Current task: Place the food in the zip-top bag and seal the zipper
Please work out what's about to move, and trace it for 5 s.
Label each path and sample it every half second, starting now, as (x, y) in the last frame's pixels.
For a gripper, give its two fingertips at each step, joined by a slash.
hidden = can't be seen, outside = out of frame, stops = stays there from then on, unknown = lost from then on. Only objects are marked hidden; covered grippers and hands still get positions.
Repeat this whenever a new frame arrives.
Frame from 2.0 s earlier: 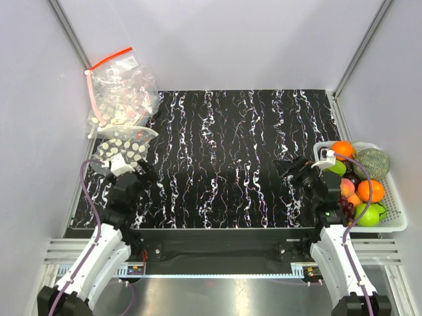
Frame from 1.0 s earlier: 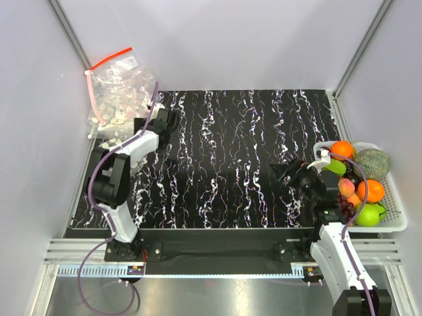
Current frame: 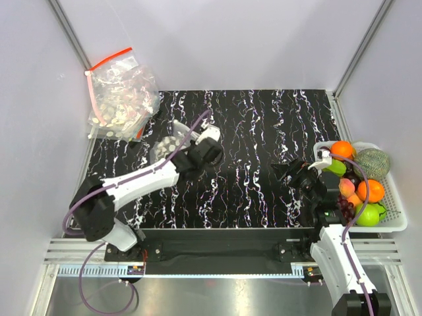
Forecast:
clear zip-top bag with white dots: (174, 147) (188, 175) (190, 179) (190, 179) (190, 179) (191, 179) (196, 179) (205, 177) (206, 176) (209, 175) (215, 172)
robot's left gripper: (195, 157)/(195, 157) (186, 196)/(207, 208) (193, 172)/(218, 179) (201, 166)/(220, 170) (208, 168)/(223, 172) (207, 177)/(207, 177) (212, 176)/(212, 176) (217, 172)/(217, 172) (219, 172)/(219, 172) (216, 173)/(216, 173) (209, 166)/(225, 173)
robot's right gripper: (272, 164)/(286, 168) (272, 166)/(286, 169) (272, 166)/(286, 171) (274, 165)/(288, 170) (274, 166)/(288, 171) (274, 165)/(288, 171) (268, 168)/(278, 171) (236, 174)/(245, 175) (226, 172)/(233, 173) (233, 169)/(233, 169) (234, 170)/(234, 170)

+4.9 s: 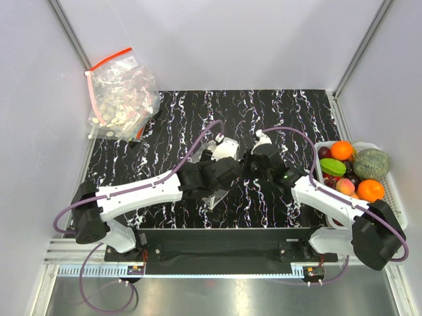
clear zip-top bag with white dots: (214, 172) (217, 172) (216, 171) (215, 168) (209, 164) stops
orange: (342, 151) (342, 151) (342, 151) (342, 151) (342, 151) (342, 151) hidden (341, 151) (340, 151) (338, 150) (319, 132)
robot's left gripper: (208, 169)/(224, 175) (209, 168)/(224, 175) (219, 168)/(221, 169) (204, 165)/(204, 165) (205, 159)/(205, 159) (215, 156)/(215, 156) (220, 160)/(220, 160) (221, 163)/(221, 163) stops
robot's right gripper: (233, 169)/(233, 169) (234, 167)/(234, 167) (236, 168)/(236, 168) (236, 167)/(236, 167) (235, 156)/(239, 156) (272, 150)/(289, 155) (322, 143)/(342, 159) (342, 141)/(359, 158) (334, 140)/(350, 156) (339, 140)/(350, 153) (317, 127)/(329, 137)

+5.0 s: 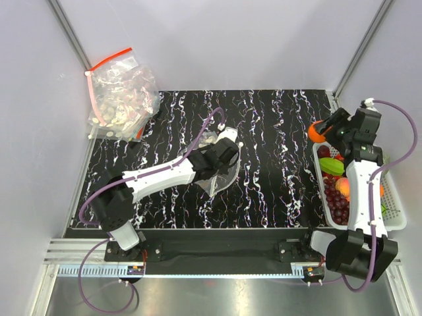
clear zip-top bag with white dots: (212, 163) (227, 163) (231, 163) (233, 163) (233, 164) (232, 165) (231, 167) (230, 169) stops
orange: (318, 132) (266, 151) (255, 155) (251, 162) (241, 164) (229, 165) (222, 166) stops
robot's left gripper: (222, 164)/(222, 164) (235, 157)/(235, 157) (241, 155)/(241, 155) (243, 154)/(243, 154) (245, 155)/(245, 155) (240, 158)/(240, 158) (234, 160)/(234, 160) (232, 164)/(232, 164) stops
robot's right gripper: (316, 127)/(328, 137) (264, 148)/(274, 153) (252, 153)/(261, 155) (250, 162)/(260, 164) (247, 159)/(261, 161) (259, 162)/(270, 164) (292, 162)/(308, 170) (324, 144)/(338, 165) (329, 150)/(336, 172) (335, 156)/(337, 176) (341, 158)/(343, 172)

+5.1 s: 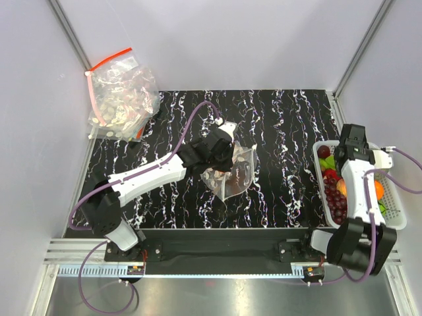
clear zip-top bag with white dots: (229, 171) (229, 169) (231, 166) stops
orange: (222, 167) (222, 166) (222, 162) stops
green starfruit: (337, 162) (320, 144) (280, 156) (240, 167) (231, 170) stops
dark red plum: (324, 152) (324, 152) hidden hidden hidden hidden (324, 152) (324, 152) (322, 152) (324, 148) (286, 152)
robot's left gripper: (232, 164)/(232, 164) (232, 163)/(232, 163) (246, 151)/(246, 151) (248, 152)/(248, 152) (248, 152)/(248, 152) (243, 155)/(243, 155) (243, 156)/(243, 156) (242, 156)/(242, 156) (242, 156)/(242, 156) (242, 156)/(242, 156) (244, 153)/(244, 153)
robot's right gripper: (343, 157)/(345, 171) (323, 137)/(330, 148) (279, 142)/(286, 147) (273, 145)/(279, 149) (266, 165)/(276, 171) (304, 142)/(317, 152) (317, 144)/(334, 159) (319, 141)/(332, 157) (324, 146)/(330, 154) (326, 141)/(332, 149) (281, 145)/(289, 149)

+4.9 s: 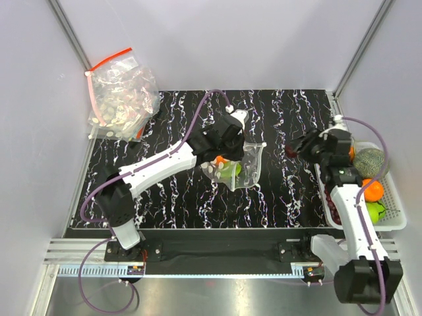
dark red plum: (291, 151) (252, 160) (244, 170) (243, 173) (242, 175) (242, 176) (244, 178) (244, 178) (244, 178) (244, 178) (243, 174)
dark purple round fruit: hidden (345, 166) (345, 166) hidden hidden hidden hidden hidden hidden (289, 140) (253, 156)
robot's right gripper: (290, 142)/(297, 147) (248, 154)/(256, 156) (247, 153)/(263, 157) (296, 148)/(311, 157) (331, 157)/(352, 175) (340, 153)/(358, 171) (341, 154)/(356, 170) (339, 156)/(351, 171) (339, 150)/(347, 162) (290, 136)/(300, 143) (246, 155)/(257, 157)

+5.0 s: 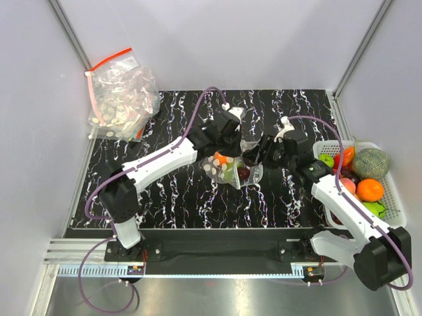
clear zip-top bag with white dots: (233, 163) (231, 162) (230, 160) (230, 157) (237, 151) (235, 147) (236, 148) (237, 150) (237, 151) (238, 154) (239, 156)
orange: (223, 157) (222, 156) (221, 154) (220, 152) (226, 157) (227, 153) (230, 154) stops
dark red plum: (243, 173) (242, 172) (241, 168) (241, 165) (244, 152) (230, 141) (233, 141) (235, 144) (236, 145) (237, 147) (238, 149)
dark purple round fruit: (250, 157) (245, 164) (241, 171) (238, 171) (240, 167) hidden hidden hidden hidden hidden hidden
robot's left gripper: (240, 152)/(240, 152) (239, 150)/(239, 150) (237, 146)/(237, 146) (235, 143)/(235, 143) (230, 143)/(230, 143) (215, 132)/(215, 132) (222, 140)/(222, 140) (223, 139)/(223, 139) (225, 140)/(225, 140) (229, 145)/(229, 145) (231, 147)/(231, 147)
robot's right gripper: (245, 156)/(256, 158) (239, 161)/(256, 165) (249, 157)/(260, 161) (248, 170)/(261, 174) (256, 148)/(256, 148) (257, 147)/(257, 147) (255, 159)/(271, 162) (298, 147)/(320, 158) (332, 165)/(348, 187) (349, 173)/(361, 196) (345, 171)/(355, 193)

